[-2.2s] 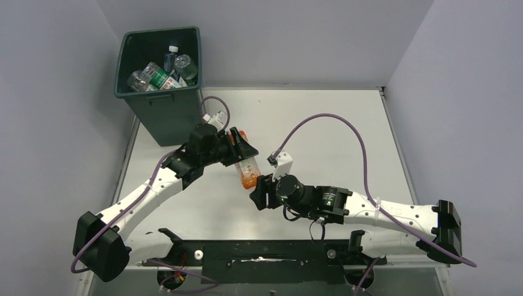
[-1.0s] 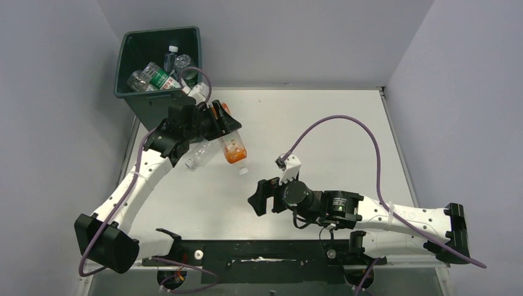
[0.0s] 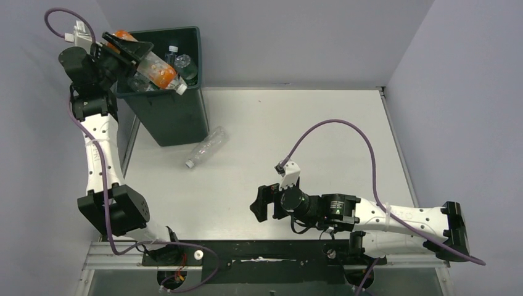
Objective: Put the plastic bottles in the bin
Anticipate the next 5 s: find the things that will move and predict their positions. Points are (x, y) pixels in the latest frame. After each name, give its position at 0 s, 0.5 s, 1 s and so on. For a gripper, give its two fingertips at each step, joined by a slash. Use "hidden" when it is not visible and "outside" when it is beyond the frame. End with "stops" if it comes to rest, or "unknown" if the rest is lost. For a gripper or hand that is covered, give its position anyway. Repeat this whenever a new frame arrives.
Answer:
orange-label plastic bottle: (148, 62) (140, 37) (143, 31) (152, 41) (175, 63) (183, 65) stops
robot's left gripper: (147, 53)/(152, 44) (133, 22)/(136, 16) (139, 17)/(146, 11) (136, 26)/(148, 16) (137, 49)/(149, 36) (122, 48)/(136, 35) (158, 83)/(178, 76) (181, 127)/(203, 124) (206, 144)/(229, 149) (201, 140)/(223, 151) (197, 141)/(217, 152)
robot's right gripper: (251, 207)/(275, 198) (248, 213)/(271, 205) (247, 213)/(271, 205) (246, 212)/(269, 205) (244, 212)/(268, 205) (242, 214)/(266, 206) (240, 212)/(263, 204) (249, 199)/(271, 194) (259, 209)/(279, 203) (261, 211)/(281, 205) (263, 212)/(283, 207)

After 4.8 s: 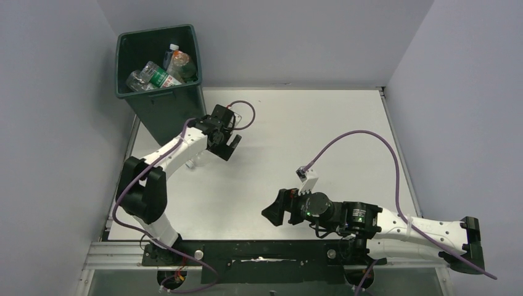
clear unlabelled plastic bottle: (206, 147) (206, 147) (209, 149) (215, 150) (224, 141) (236, 112) (215, 52) (173, 35) (156, 33) (157, 41) (165, 49)
robot's left gripper: (203, 144)/(223, 155) (195, 142)/(215, 153) (201, 148)/(219, 158) (212, 152)/(223, 158) (221, 144)/(232, 150) (231, 114)/(244, 121) (220, 55)/(236, 61) (159, 29)/(172, 26) (155, 25)/(168, 20) (142, 37)/(156, 30) (142, 58)/(160, 47)
robot's right gripper: (262, 212)/(282, 206) (262, 212)/(283, 207) (261, 213)/(282, 208) (260, 214)/(281, 209) (258, 215)/(278, 210) (258, 215)/(279, 211) (259, 215)/(279, 211) (259, 218)/(279, 214) (262, 220)/(282, 218) (259, 222)/(280, 220) (257, 224)/(278, 221)

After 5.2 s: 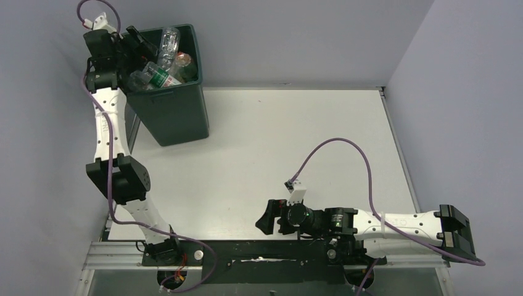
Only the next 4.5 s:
robot's left gripper: (137, 59)/(155, 48) (146, 83)/(166, 74) (168, 96)/(189, 91) (193, 97)/(214, 99) (222, 140)/(241, 144) (215, 157)/(236, 160) (187, 150)/(209, 148) (169, 152)/(191, 148) (170, 153)/(190, 150) (164, 152)/(186, 149)
robot's right gripper: (256, 224)/(277, 221) (255, 223)/(276, 220) (253, 224)/(274, 220) (251, 221)/(273, 217) (268, 170)/(292, 170) (321, 139)/(345, 147) (353, 156)/(376, 168) (364, 158)/(386, 171) (360, 155)/(383, 164) (354, 152)/(378, 158)

